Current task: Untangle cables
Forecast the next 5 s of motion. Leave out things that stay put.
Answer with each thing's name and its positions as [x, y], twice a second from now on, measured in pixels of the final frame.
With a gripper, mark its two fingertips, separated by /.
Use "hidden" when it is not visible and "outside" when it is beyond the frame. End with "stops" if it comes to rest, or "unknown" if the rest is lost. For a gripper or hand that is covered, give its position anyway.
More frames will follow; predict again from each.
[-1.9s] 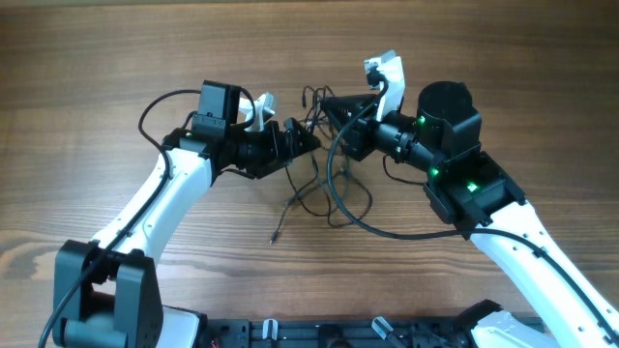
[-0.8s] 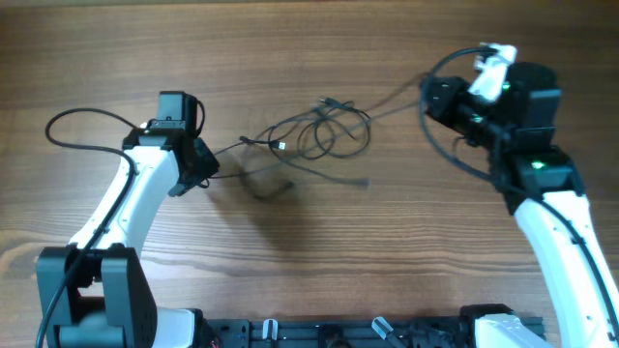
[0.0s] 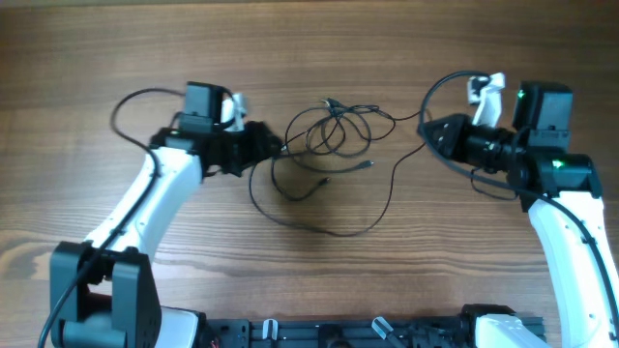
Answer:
long black USB cable: [348, 169] [319, 179] [319, 179] [322, 181] [329, 181] [326, 181] [325, 180] [327, 180] [334, 184] [337, 177] [358, 140]
thin coiled black cable: [339, 130] [339, 130] [339, 130] [339, 130] [339, 130] [339, 130] [339, 130] [339, 130] [339, 130] [340, 130] [352, 133]
short thick black cable: [309, 159] [308, 160] [306, 159] [306, 159] [308, 160] [308, 160] [308, 160] [308, 160] [308, 160] [308, 160] [331, 147]
robot's left gripper: [261, 154]/[281, 145] [294, 142]/[328, 135] [282, 135]/[317, 122] [281, 142]/[311, 120] [270, 157]/[300, 134] [268, 162]/[298, 139] [268, 163]/[298, 140] [268, 163]/[297, 140] [268, 163]/[298, 140] [268, 159]/[298, 136] [275, 156]/[304, 133]
robot's right gripper: [418, 128]/[419, 128] [360, 153]/[360, 152] [360, 152]/[360, 152] [373, 149]/[373, 149] [421, 128]/[453, 138] [380, 119]/[400, 134] [375, 131]/[384, 142] [394, 116]/[405, 126] [402, 135]/[402, 135] [401, 130]/[402, 130] [405, 84]/[405, 83]

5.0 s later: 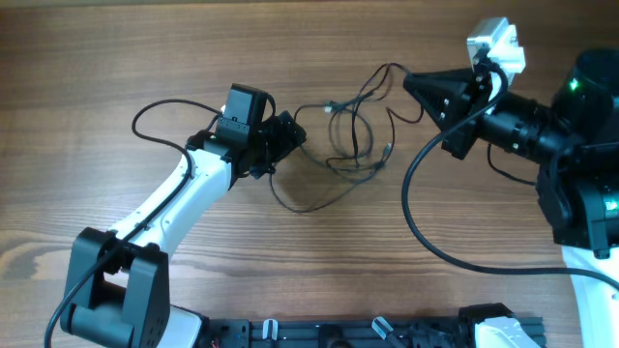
long black USB cable: [358, 140] [343, 155] [343, 155] [372, 163] [408, 174] [446, 182] [470, 179] stops
thin coiled black cable: [352, 133] [342, 131] [342, 131] [332, 135] [319, 139] [313, 141] stops
short thick black cable: [331, 147] [329, 150] [329, 150] [307, 152] [279, 154] [270, 155] stops
robot's left gripper: [275, 156]/[304, 133] [282, 130]/[309, 111] [305, 147]/[330, 127] [287, 151]/[287, 151] [221, 171]/[221, 171] [235, 173]/[235, 173] stops
robot's right gripper: [405, 84]/[405, 83] [396, 96]/[396, 95] [396, 96]/[396, 95] [442, 90]/[443, 90] [555, 119]/[555, 119] [570, 141]/[570, 142] outside [511, 111]/[533, 131] [420, 166]/[454, 187] [393, 204]/[424, 228] [407, 219]/[414, 226]

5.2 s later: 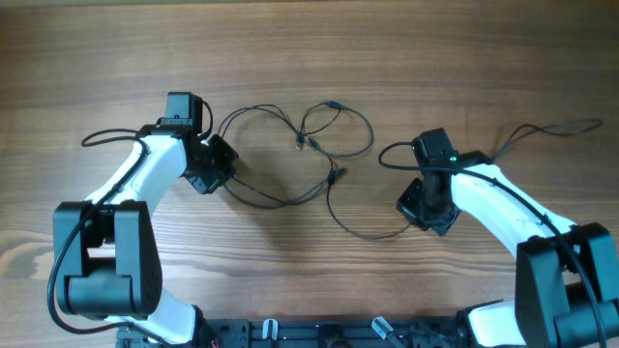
long black USB cable: [474, 179] [501, 150] [551, 133] [563, 142] [555, 172] [551, 184] [554, 184] [559, 185] [566, 184] stops
robot's left gripper: [234, 174]/[234, 174] [234, 174]/[234, 174] [234, 175]/[234, 175] [234, 176]/[234, 176] [234, 176]/[234, 176] [234, 177]/[234, 177] [234, 178]/[234, 178] [234, 178]/[234, 178] [234, 179]/[234, 178] [234, 179]/[234, 179] [299, 146]/[302, 145]
robot's right gripper: [412, 221]/[413, 221] [495, 137]/[495, 137] outside [590, 91]/[616, 118] [525, 108]/[557, 136] [522, 118]/[542, 136] [521, 130]/[531, 139] [530, 136]/[531, 136] outside [582, 83]/outside [469, 76]/[504, 95]

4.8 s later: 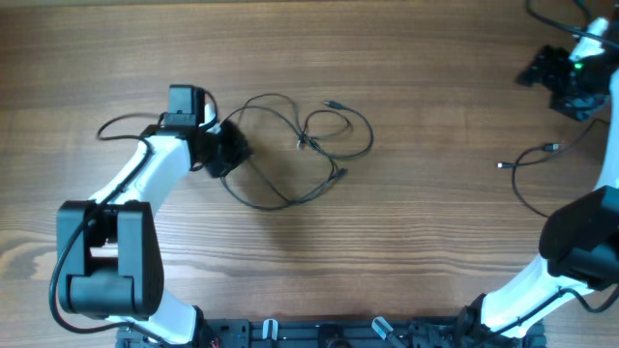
thin coiled black cable: [314, 139] [319, 137] [315, 137] [315, 137] [316, 139] [322, 139] [330, 134] [351, 131] [439, 133] [460, 125] [437, 112]
short thick black cable: [276, 156] [285, 152] [282, 152] [282, 152] [282, 152] [284, 151] [285, 151] [283, 156] [274, 166] stops
robot's left gripper: [254, 152]/[254, 152] [284, 163]/[293, 157] [216, 158]/[231, 143] [194, 169]/[216, 150] [192, 169]/[214, 150] [198, 169]/[229, 147] [234, 167]/[266, 151] [246, 176]/[246, 176] [202, 187]/[202, 187] [201, 187]/[201, 187] [206, 183]/[206, 183]
robot's right gripper: [512, 79]/[546, 102] [401, 100]/[439, 110] [291, 138]/[326, 126] [265, 165]/[295, 150] [270, 173]/[295, 163] [295, 177]/[295, 177] [296, 117]/[297, 116] [325, 90]/[326, 90] [541, 85]/[541, 86] outside [503, 65]/[503, 65]

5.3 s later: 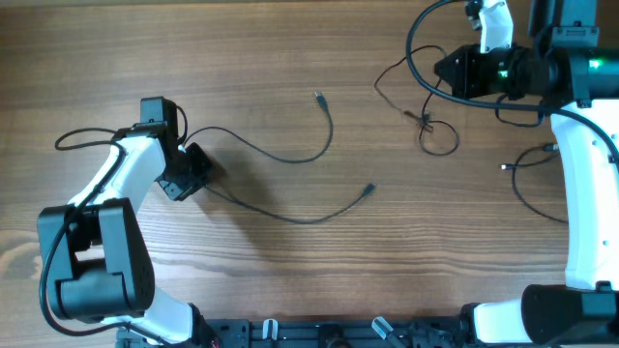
thin coiled black cable: [424, 104] [520, 127] [617, 150] [610, 138] [599, 133] [592, 137] [591, 148] stops
short thick black cable: [273, 170] [273, 170] [273, 170] [273, 170] [273, 170] [273, 170] [274, 169] [286, 171] [323, 180] [319, 175] [314, 170]
robot's left gripper: [206, 183]/[206, 183] [206, 183]/[206, 183] [206, 183]/[206, 183] [207, 184]/[207, 184] [207, 185]/[207, 185] [207, 185]/[207, 185] [207, 185]/[207, 185] [246, 155]/[246, 155] [313, 176]/[336, 176] [293, 186]/[315, 187] [248, 182]/[276, 176]
robot's right gripper: [437, 68]/[438, 68] outside outside outside outside outside outside [612, 99]/outside [480, 79]/[521, 103] [382, 100]/[427, 103] [340, 111]/[384, 109]

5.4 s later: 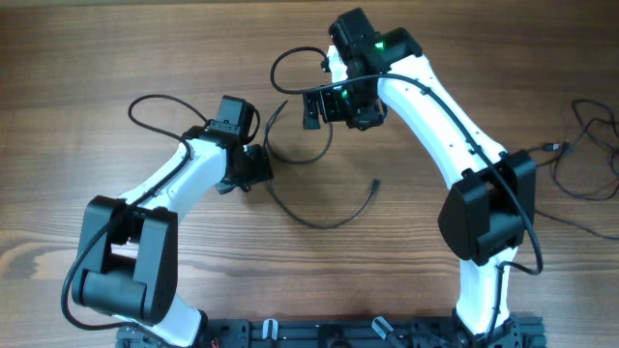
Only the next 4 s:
short thick black cable: [310, 166] [312, 166] [312, 165] [312, 165] [339, 144] hidden hidden [573, 126] [574, 139]
robot's left gripper: [239, 182]/[267, 173] [236, 175]/[272, 166] [198, 160]/[236, 143] [179, 168]/[216, 146] [180, 172]/[216, 151] stops
robot's right gripper: [305, 125]/[348, 124] [302, 117]/[345, 121] [294, 116]/[337, 122] [272, 141]/[309, 141] [331, 126]/[332, 126] outside outside outside outside

